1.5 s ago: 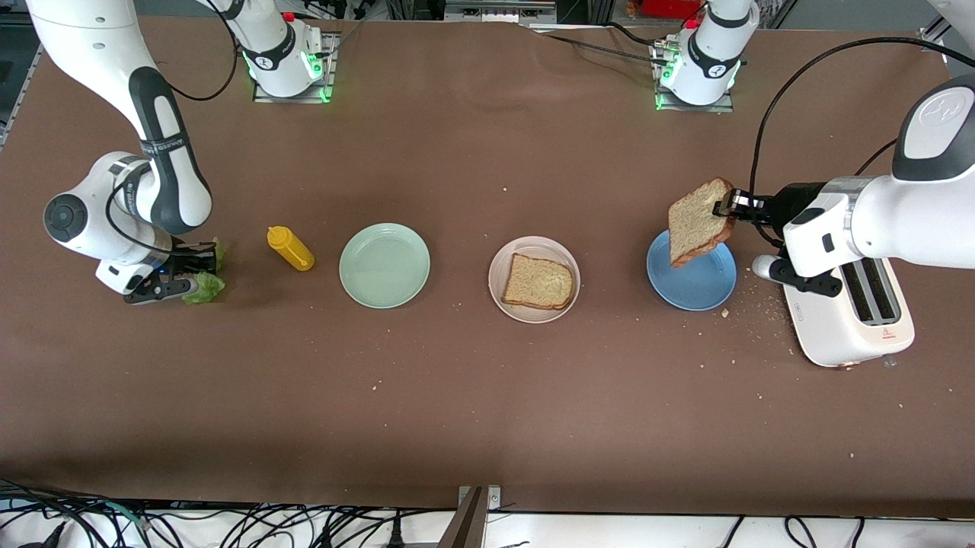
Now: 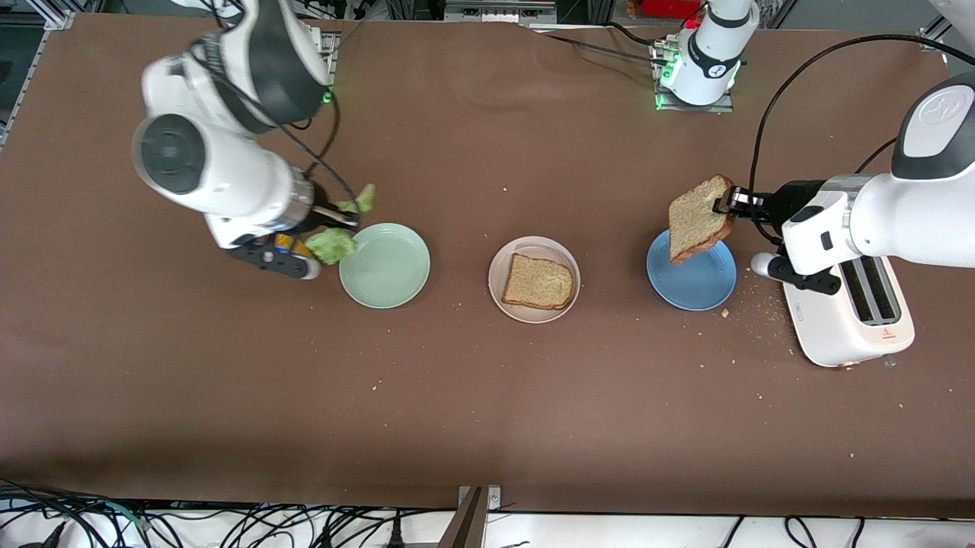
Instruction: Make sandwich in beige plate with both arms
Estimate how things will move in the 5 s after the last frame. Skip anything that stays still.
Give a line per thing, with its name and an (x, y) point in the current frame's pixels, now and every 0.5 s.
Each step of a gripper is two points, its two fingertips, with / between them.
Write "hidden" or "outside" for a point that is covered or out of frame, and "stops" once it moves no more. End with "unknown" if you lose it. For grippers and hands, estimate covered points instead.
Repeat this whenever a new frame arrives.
green lettuce leaf: (338, 230) (401, 245) (463, 261) (526, 276) (536, 278) stops
slice of bread: (699, 218) (699, 218) (699, 218) (699, 218) (699, 218) (699, 218) (653, 228) (598, 241) (550, 256) (534, 264) (530, 266)
robot's left gripper: (715, 204)/(719, 205) (715, 203)/(719, 205) (715, 203)/(719, 204) (715, 203)/(719, 204) (715, 203)/(719, 204) (715, 203)/(719, 204) (706, 198)/(710, 200) (640, 205)/(642, 207) (557, 250)/(559, 251) (553, 258)/(554, 260) (542, 256)/(546, 262)
robot's right gripper: (344, 221)/(350, 223) (457, 230)/(461, 234) (524, 250)/(526, 254) (525, 269)/(527, 274) (527, 260)/(535, 280) (522, 251)/(536, 287) (499, 243)/(520, 280) (410, 217)/(451, 247) (272, 219)/(327, 234) (211, 241)/(270, 240) (199, 253)/(257, 248)

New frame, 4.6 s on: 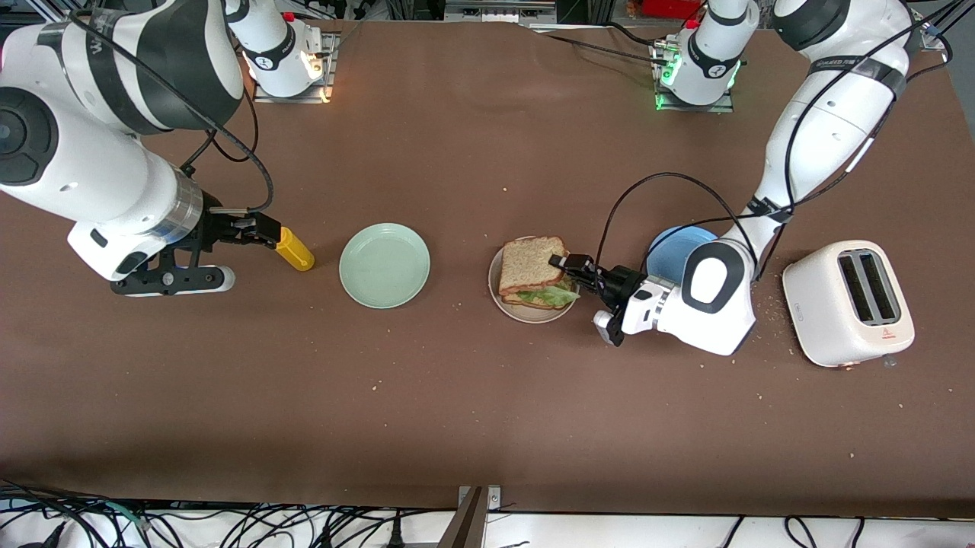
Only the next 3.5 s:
robot's left gripper: (550, 258)/(551, 260) (542, 254)/(548, 265) (566, 251)/(583, 276) (608, 241)/(642, 266) (705, 207)/(763, 226) (740, 222)/(798, 233) (741, 190)/(799, 200) (753, 191)/(811, 199)
robot's right gripper: (210, 244)/(269, 241) (189, 257)/(247, 252) (157, 268)/(214, 262) (119, 255)/(179, 250) (116, 253)/(174, 248) (127, 257)/(185, 252) stops

